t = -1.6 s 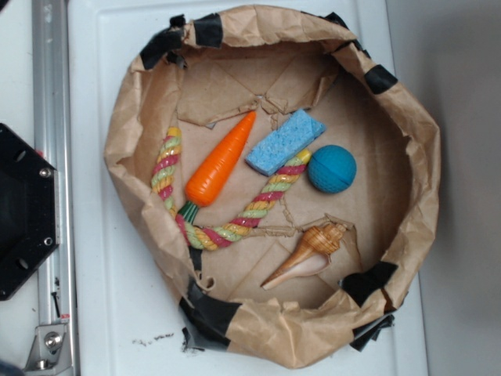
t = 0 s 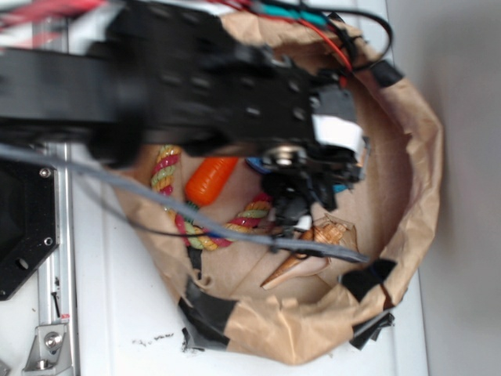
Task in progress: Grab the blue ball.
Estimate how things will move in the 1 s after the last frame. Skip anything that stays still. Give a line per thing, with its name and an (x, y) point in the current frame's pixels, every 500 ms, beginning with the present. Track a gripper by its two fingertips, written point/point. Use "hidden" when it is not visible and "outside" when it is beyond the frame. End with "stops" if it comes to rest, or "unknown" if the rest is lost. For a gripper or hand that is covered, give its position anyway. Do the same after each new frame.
brown conch shell: (310, 252) (324, 258) (332, 259)
black robot gripper: (313, 117)/(301, 200) (344, 130)/(322, 212) (360, 100)/(335, 192)

